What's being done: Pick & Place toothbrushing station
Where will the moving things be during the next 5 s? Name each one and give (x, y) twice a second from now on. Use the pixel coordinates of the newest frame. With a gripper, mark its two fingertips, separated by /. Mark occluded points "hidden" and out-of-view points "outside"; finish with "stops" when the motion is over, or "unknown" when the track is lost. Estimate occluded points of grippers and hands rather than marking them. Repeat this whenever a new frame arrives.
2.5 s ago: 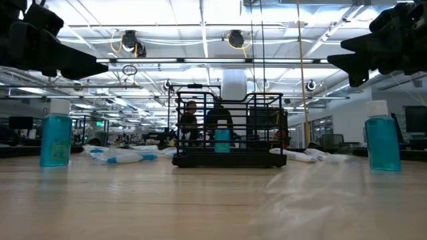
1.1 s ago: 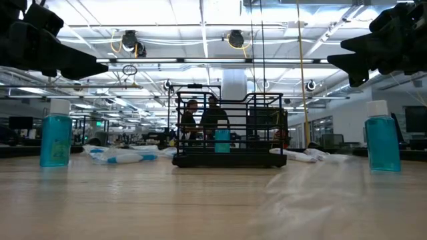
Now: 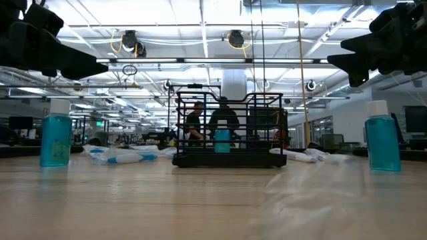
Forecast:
white and purple toothbrush: (330, 157) (330, 157) (330, 157) (330, 157) (330, 157) (330, 157) (330, 157) (330, 157) (332, 157) (341, 156) (334, 147)
right gripper: (328, 59)/(341, 45) (328, 58)/(341, 43) (328, 58)/(341, 42) (327, 63)/(338, 47) (323, 90)/(324, 77) (313, 110)/(320, 106) (306, 131)/(320, 131) (307, 148)/(321, 147) (312, 153)/(324, 153) (315, 153)/(320, 153) (309, 142)/(313, 142)

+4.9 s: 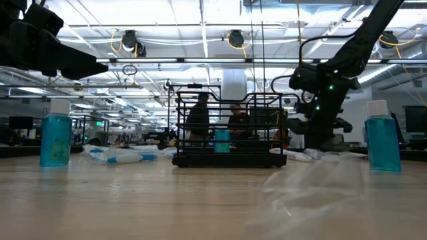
white and purple toothbrush: (340, 154) (311, 117) (282, 81) (253, 44) (245, 36) (257, 57) (259, 61) (250, 81) (249, 86) (250, 95) (251, 99)
right gripper: (314, 151)/(318, 152) (288, 103)/(291, 102) (263, 54)/(264, 52) (238, 5)/(236, 1) (243, 0)/(241, 0) (245, 5)/(243, 1) (246, 14)/(244, 9) (236, 40)/(235, 37) (236, 42)/(234, 38) (239, 36)/(237, 27) (267, 66)/(273, 61)

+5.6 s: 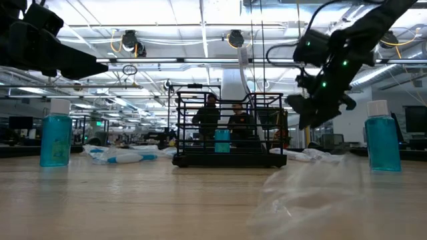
white and purple toothbrush: (318, 155) (321, 155) (323, 156) (324, 156) (338, 155) (318, 141) (290, 117) (270, 75) (255, 53) (252, 61) (253, 76)
right gripper: (300, 129)/(312, 128) (307, 148)/(320, 147) (311, 153)/(324, 153) (312, 154)/(325, 154) (313, 152)/(319, 153) (289, 131)/(293, 132) (262, 99)/(264, 99) (247, 48)/(246, 45) (238, 16)/(237, 13) (237, 22)/(235, 18) (236, 37)/(235, 34)

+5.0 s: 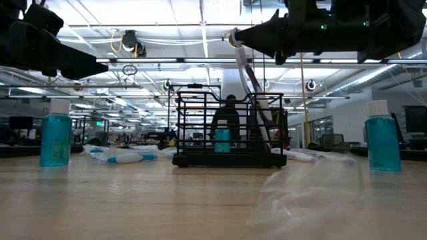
white and purple toothbrush: (253, 77) (253, 76) (252, 82) (252, 83) (252, 93) (252, 98) (253, 102) (253, 102) (253, 102) (251, 99) (247, 91)
right gripper: (236, 38)/(235, 35) (236, 35)/(235, 32) (234, 42)/(233, 38) (234, 43)/(233, 40) (234, 46)/(232, 42) (234, 48)/(231, 42) (232, 54)/(228, 46) (234, 61)/(226, 52) (229, 66)/(224, 56) (222, 68)/(219, 59) (219, 63)/(216, 57)

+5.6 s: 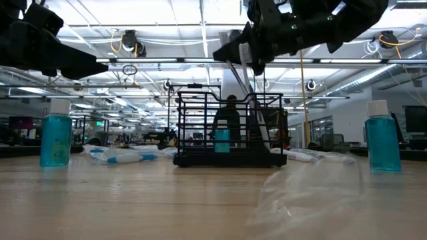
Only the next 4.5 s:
white and purple toothbrush: (243, 83) (251, 93) (255, 98) (256, 100) stops
right gripper: (215, 57)/(213, 54) (225, 70)/(223, 66) (230, 77)/(228, 73) (231, 79)/(229, 75) (230, 76)/(228, 69) (237, 74)/(236, 67) (270, 88)/(276, 89) (289, 140)/(296, 137) (290, 147)/(297, 147) (291, 153)/(298, 154)

